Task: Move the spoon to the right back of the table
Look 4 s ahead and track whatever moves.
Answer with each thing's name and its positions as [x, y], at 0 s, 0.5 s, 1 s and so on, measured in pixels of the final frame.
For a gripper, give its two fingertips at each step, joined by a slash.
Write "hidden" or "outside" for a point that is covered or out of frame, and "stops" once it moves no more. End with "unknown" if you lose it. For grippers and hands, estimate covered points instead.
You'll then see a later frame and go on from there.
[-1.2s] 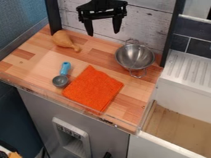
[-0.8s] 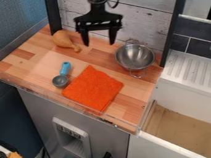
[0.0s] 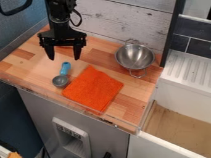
blue-handled measuring spoon: [62, 76] [62, 76] [63, 76] [58, 67] [71, 44] [82, 37] [92, 39] [101, 42] [101, 47]
black robot gripper: [52, 60]/[77, 60] [55, 72]/[77, 72] [60, 72]/[72, 72] [53, 64]/[66, 63] [63, 45]/[74, 41] [72, 38]/[82, 33] [82, 41]/[91, 35] [90, 44]/[98, 38] [89, 48]/[98, 42]

